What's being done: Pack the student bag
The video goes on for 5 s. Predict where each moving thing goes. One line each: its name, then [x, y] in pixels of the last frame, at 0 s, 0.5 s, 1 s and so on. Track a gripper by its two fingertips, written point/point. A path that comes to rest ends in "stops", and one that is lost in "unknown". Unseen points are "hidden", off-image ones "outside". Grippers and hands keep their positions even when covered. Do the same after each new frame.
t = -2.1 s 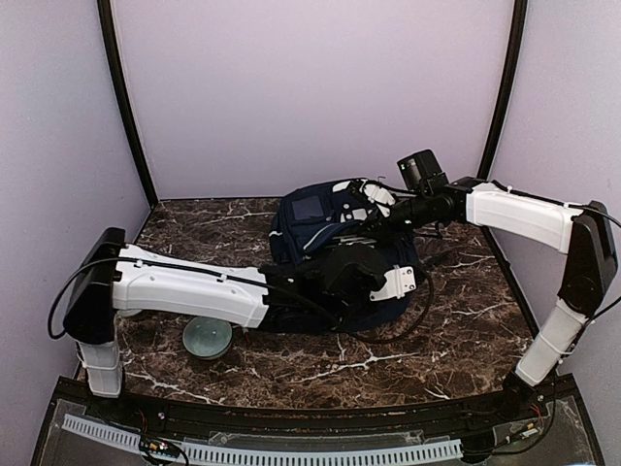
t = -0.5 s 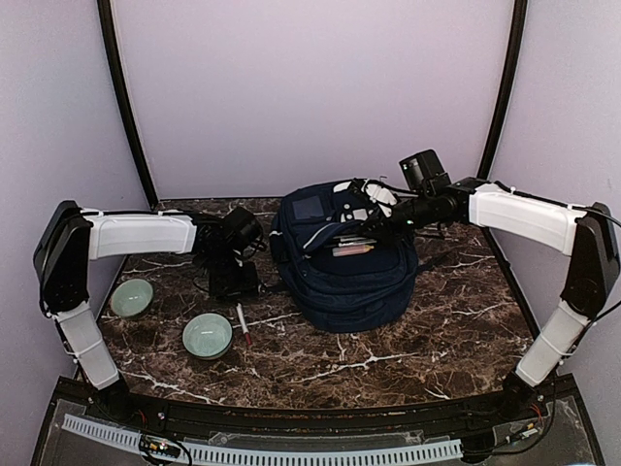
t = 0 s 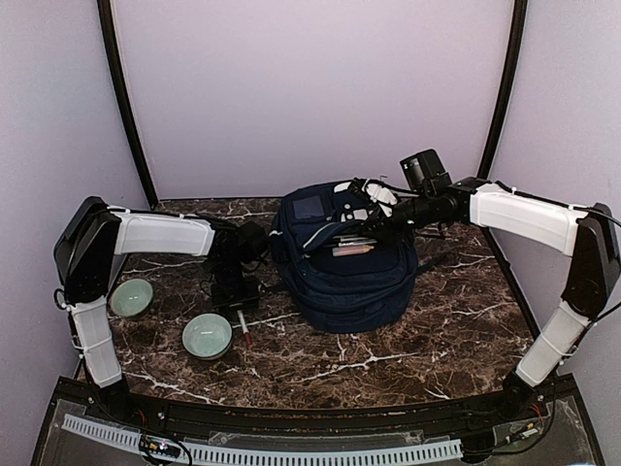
white marker with red cap: [244, 324] [264, 329] [277, 334] [278, 335] [281, 337] [284, 339] hidden hidden hidden hidden hidden
robot's left gripper: [236, 319]/[252, 316] [260, 323]/[269, 322] [277, 333]/[283, 335] [272, 328]/[281, 331] [270, 330]/[274, 332] [308, 316]/[311, 320] [355, 269]/[357, 274] [362, 262]/[362, 267] [354, 244]/[355, 253] [360, 245]/[361, 260] [346, 246]/[351, 267]

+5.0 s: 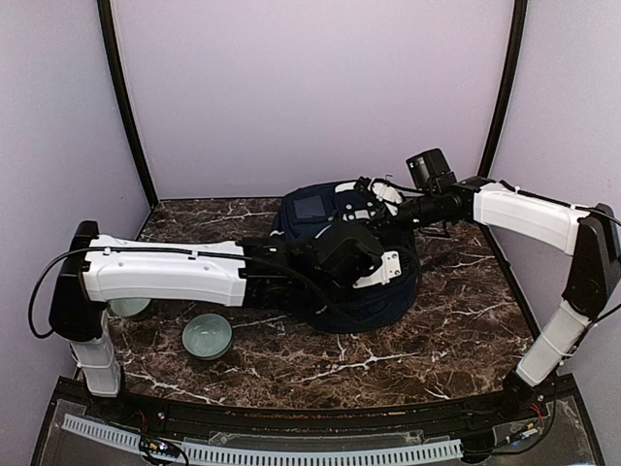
navy blue backpack: [346, 256] [355, 262] [363, 267] [366, 269] stops
robot's left gripper: [351, 247]/[356, 267] [289, 239]/[308, 260] [309, 271]/[326, 282] [309, 286]/[318, 297] [326, 281]/[333, 295] [324, 292]/[329, 307] [324, 295]/[329, 311] [331, 302]/[334, 314] [337, 314]/[337, 316] [373, 320]/[374, 321] [390, 318]/[395, 332]
robot's right gripper: [364, 231]/[365, 229] [393, 259]/[393, 257] [419, 298]/[419, 280] [375, 248]/[377, 236] [351, 267]/[353, 263] [347, 267]/[350, 264] [346, 267]/[349, 264] [345, 267]/[348, 265] [345, 268]/[348, 265] [346, 272]/[349, 270] [354, 266]/[357, 263]

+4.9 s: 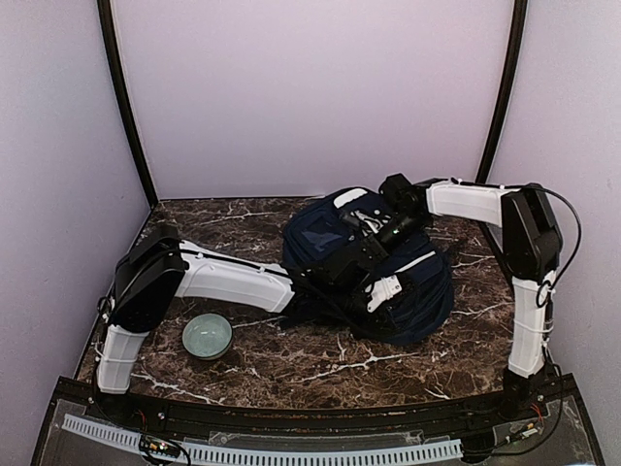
navy blue backpack: [369, 265] [369, 265] [369, 265] [369, 265] [369, 263] [370, 262] [370, 261] [370, 261] [370, 262] [368, 266] [355, 276]
robot's left gripper: [389, 318]/[394, 331] [365, 300]/[369, 322] [365, 298]/[365, 317] [373, 299]/[373, 307] [383, 291]/[384, 295] [387, 288]/[388, 292] [387, 288]/[389, 291] [388, 287]/[389, 291] [385, 292]/[386, 295] [377, 296]/[378, 300] [325, 302]/[327, 310]
robot's right gripper: [352, 268]/[355, 266] [403, 251]/[410, 245] [421, 262]/[431, 256] [422, 257]/[431, 251] [427, 293]/[430, 284] [412, 301]/[415, 290] [409, 299]/[411, 292] [413, 297]/[414, 295] [435, 287]/[435, 286] [448, 278]/[449, 277] [419, 295]/[419, 293]

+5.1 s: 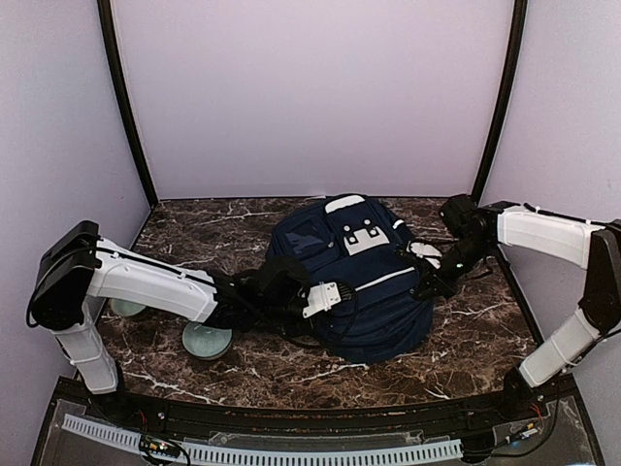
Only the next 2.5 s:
robot's left gripper: [320, 302]/[323, 312] [342, 288]/[348, 308] [359, 306]/[361, 311] [360, 310]/[361, 312] [362, 312]/[363, 314] [356, 304]/[360, 318]
robot's right gripper: [416, 297]/[416, 295] [407, 302]/[407, 300] [410, 303]/[410, 302] [425, 291]/[425, 290] [418, 276]/[418, 275] [419, 272]/[424, 266]

